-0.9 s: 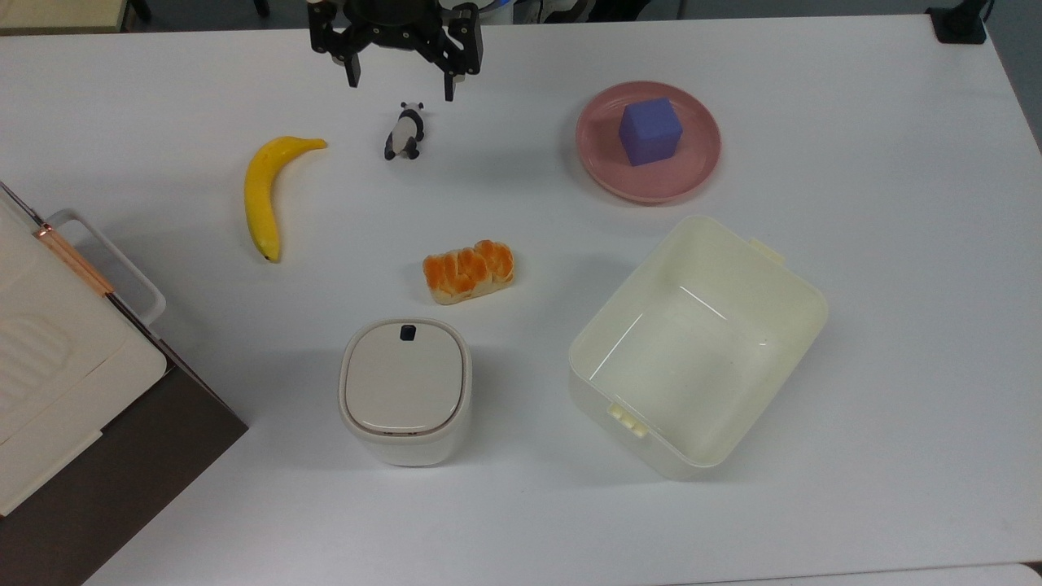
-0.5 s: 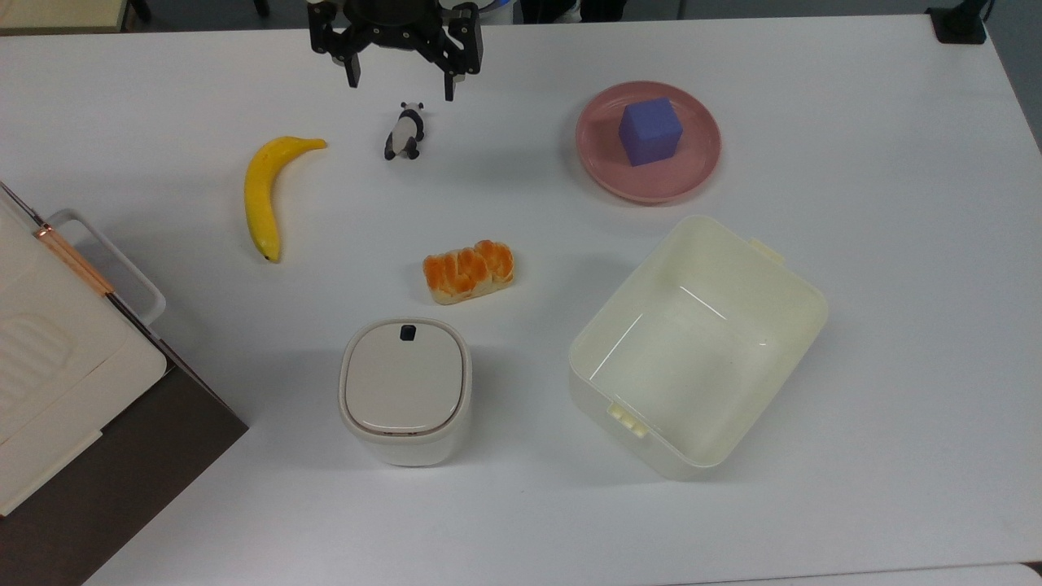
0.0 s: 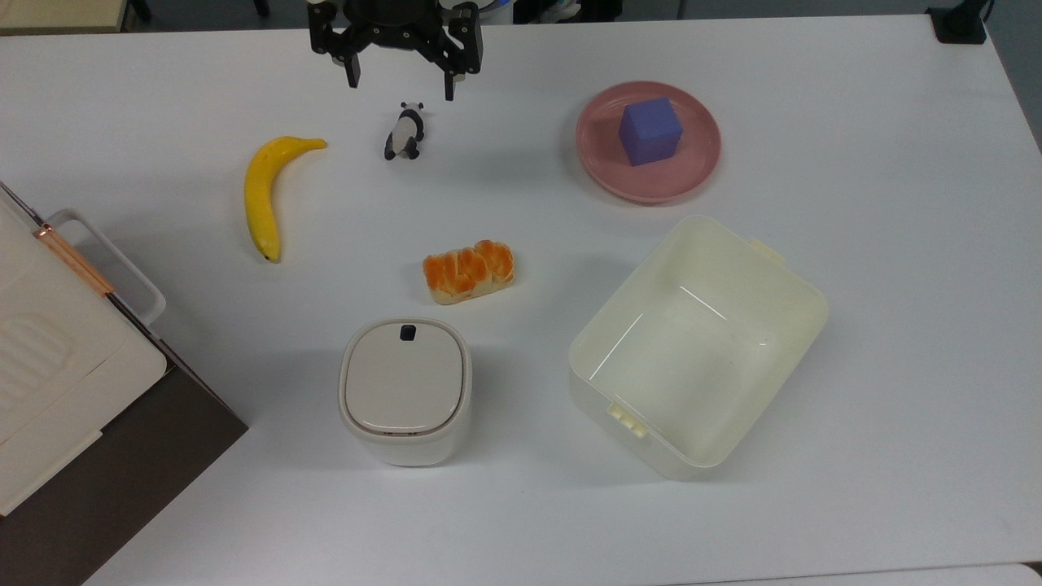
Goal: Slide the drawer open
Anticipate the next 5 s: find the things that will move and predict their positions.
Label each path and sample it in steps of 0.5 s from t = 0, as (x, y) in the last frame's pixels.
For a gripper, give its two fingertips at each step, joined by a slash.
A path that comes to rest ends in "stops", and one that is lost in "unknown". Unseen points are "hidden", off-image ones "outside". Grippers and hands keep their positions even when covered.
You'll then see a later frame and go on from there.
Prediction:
wooden drawer with white handle: (39, 313) (39, 313) (39, 313) (39, 313) (39, 313) (39, 313) (39, 313) (39, 313) (39, 313) (45, 308) (96, 272)
gripper: (358, 81)/(445, 93) (358, 87)/(446, 78) (360, 101)/(435, 63) (264, 152)/(339, 118) (177, 223)/(253, 200) (133, 251)/(199, 235) (119, 253)/(172, 241) (104, 267)/(140, 259) (111, 268)/(131, 263) (118, 265)/(130, 263) (172, 227)/(183, 225)

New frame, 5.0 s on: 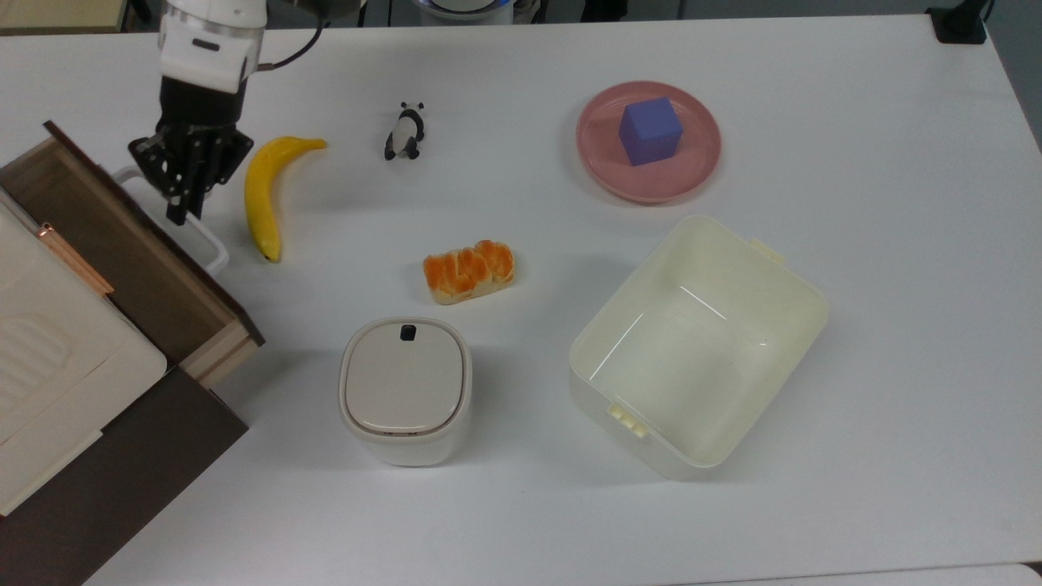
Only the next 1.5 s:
wooden drawer with white handle: (101, 269) (125, 254) stops
gripper: (178, 223)/(188, 221) (209, 210)/(223, 207) (225, 207)/(278, 192) (307, 165)/(371, 152)

